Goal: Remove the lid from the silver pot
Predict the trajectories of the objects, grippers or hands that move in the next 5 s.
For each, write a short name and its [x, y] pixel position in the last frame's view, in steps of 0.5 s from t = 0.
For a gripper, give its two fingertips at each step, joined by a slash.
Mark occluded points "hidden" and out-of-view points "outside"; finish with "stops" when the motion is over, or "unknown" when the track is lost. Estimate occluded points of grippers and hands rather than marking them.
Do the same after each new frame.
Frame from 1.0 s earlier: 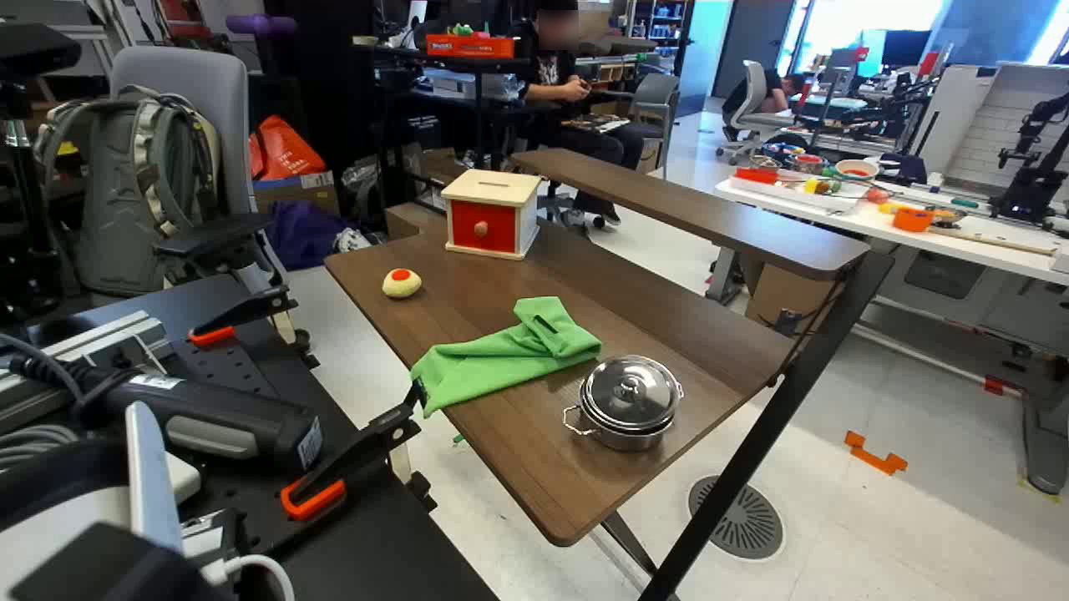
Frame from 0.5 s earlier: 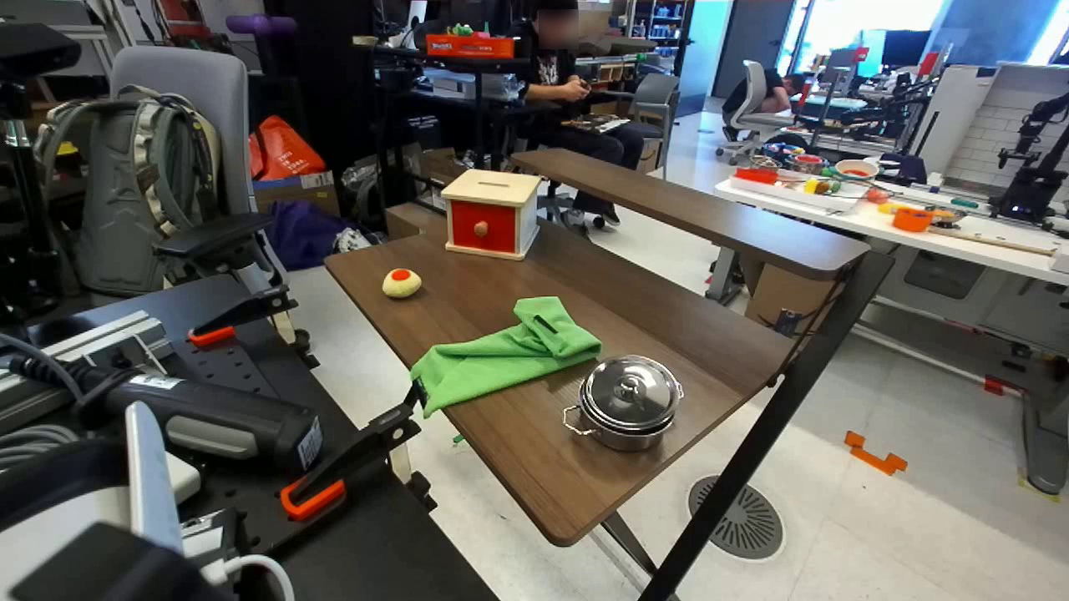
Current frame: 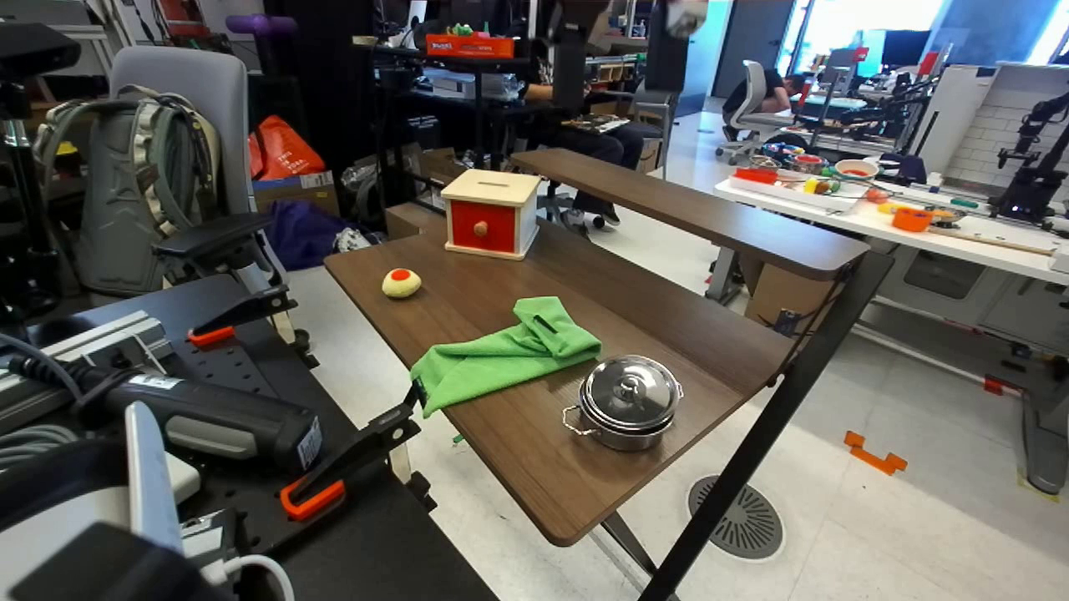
silver pot lid: [633, 391] [633, 391] [633, 391] [633, 391] [633, 391] [638, 394] [650, 400] [656, 395] [665, 361] [643, 313] [626, 284]
gripper: [668, 92]/[576, 108] [649, 279]/[590, 248] [636, 365]/[585, 321] [641, 404]/[588, 354] [662, 408]/[609, 358] [662, 421]/[612, 374] [649, 410]/[627, 390] [648, 402]/[637, 392] [665, 373]/[653, 363] [640, 314]/[628, 305] [618, 279]/[606, 272]

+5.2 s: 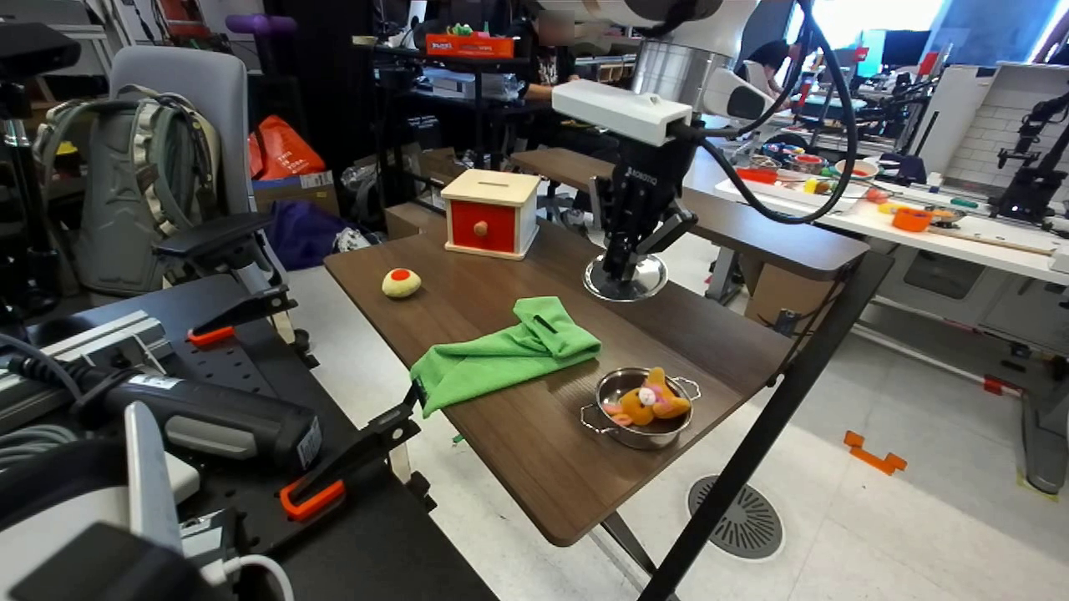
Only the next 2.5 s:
silver pot lid: [625, 275] [634, 302] [643, 329] [650, 351] stops
gripper: [624, 280]/[613, 273] [637, 320]/[627, 312] [644, 352]/[634, 345] [648, 357]/[639, 350] [668, 369]/[640, 349] [705, 334]/[653, 303]

